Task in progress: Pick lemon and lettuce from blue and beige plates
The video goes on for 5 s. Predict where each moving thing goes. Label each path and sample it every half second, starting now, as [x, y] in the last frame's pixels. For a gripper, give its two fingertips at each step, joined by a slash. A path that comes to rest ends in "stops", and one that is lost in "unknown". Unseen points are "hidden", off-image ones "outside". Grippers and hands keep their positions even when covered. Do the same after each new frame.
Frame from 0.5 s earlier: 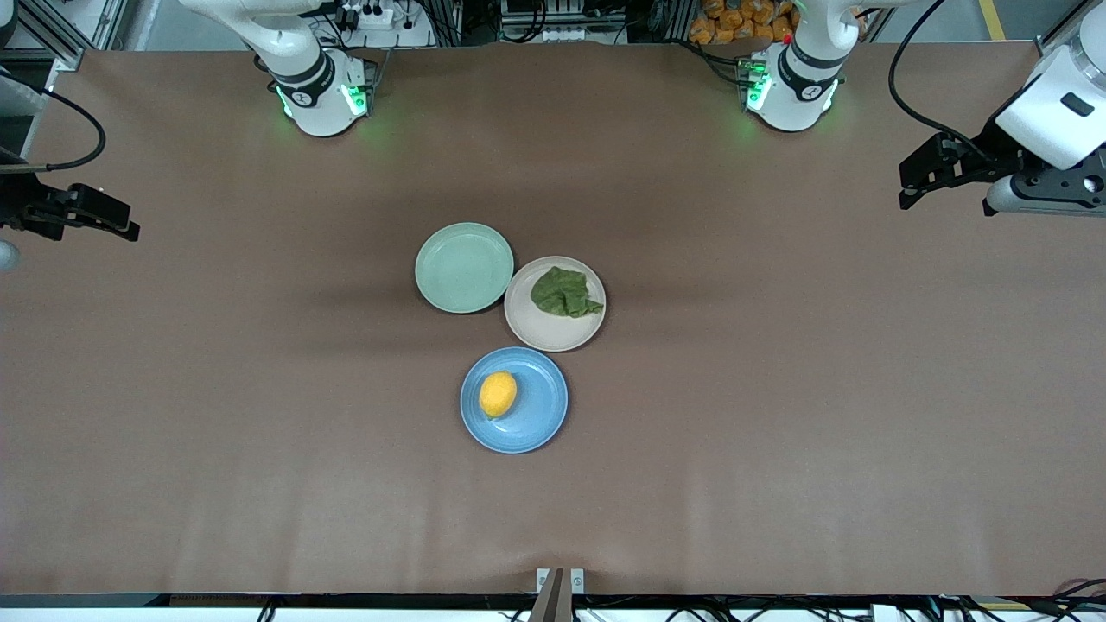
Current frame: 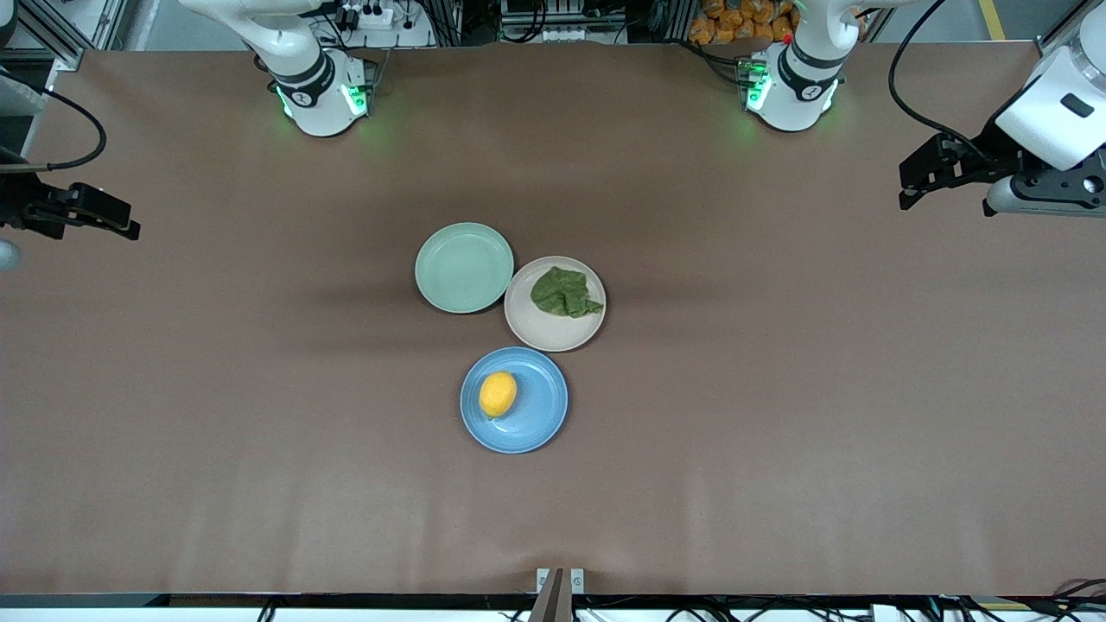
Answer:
yellow lemon: [498, 394] [498, 394] [498, 394] [498, 394] [498, 394] [498, 394] [497, 396] [494, 399] [472, 404] [406, 397] [316, 373]
robot's left gripper: [903, 206]/[980, 211] [864, 218]/[937, 227] [773, 246]/[836, 258] [656, 287]/[711, 287] [595, 304]/[644, 295] [556, 305]/[600, 294] [549, 303]/[591, 292] [548, 306]/[588, 297] [559, 308]/[570, 305] [565, 303]/[567, 302] [620, 317]/[622, 316]
robot's right gripper: [67, 233]/[136, 233] [98, 237]/[165, 240] [220, 282]/[279, 294] [344, 343]/[392, 361] [433, 371]/[473, 393] [462, 377]/[500, 399] [479, 380]/[516, 400] [490, 385]/[516, 399] [476, 385]/[502, 400] [398, 383]/[428, 397] [296, 361]/[331, 365]

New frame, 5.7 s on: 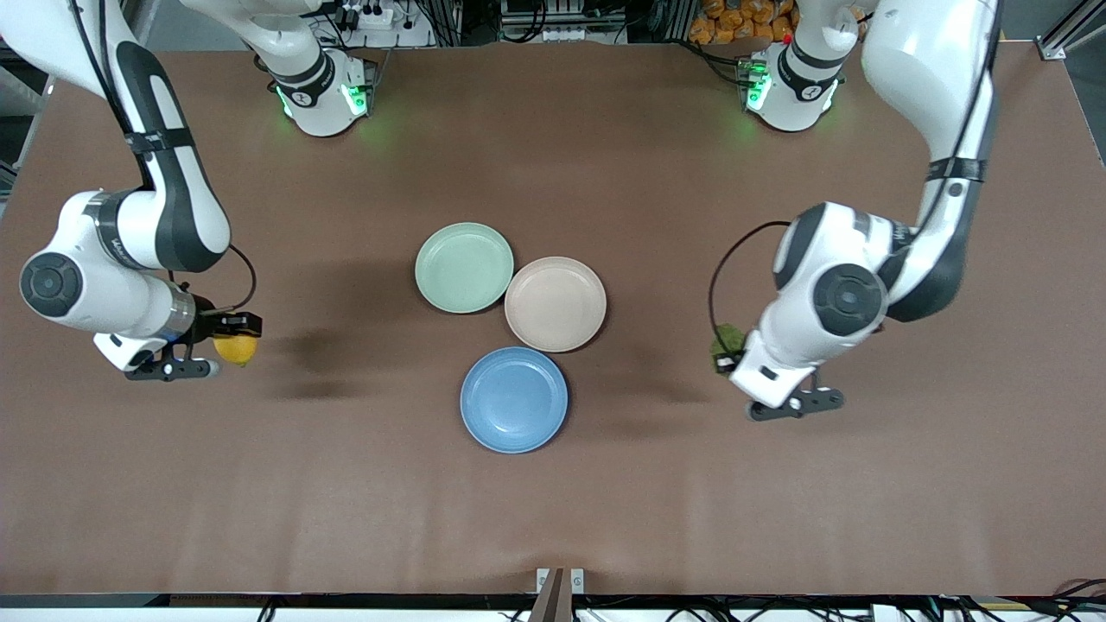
yellow lemon: [235, 344] [253, 335] stops
green lettuce leaf: [745, 352] [803, 368] [814, 387] [760, 401] stops
robot's left gripper: [737, 370]/[739, 369] [797, 387]/[799, 387] [812, 403]/[824, 401] [797, 404]/[845, 399] [804, 356]/[860, 351] [823, 293]/[881, 285] [846, 269]/[909, 267] [870, 239]/[941, 239] [882, 212]/[956, 213] stops
robot's right gripper: [225, 334]/[259, 332] [244, 328]/[275, 325] [252, 335]/[282, 330] [231, 338]/[275, 333] [194, 329]/[242, 324] [157, 313]/[209, 307] [105, 292]/[163, 287] [59, 267]/[122, 272] [21, 246]/[90, 252] [1, 241]/[73, 247] [5, 242]/[78, 247]

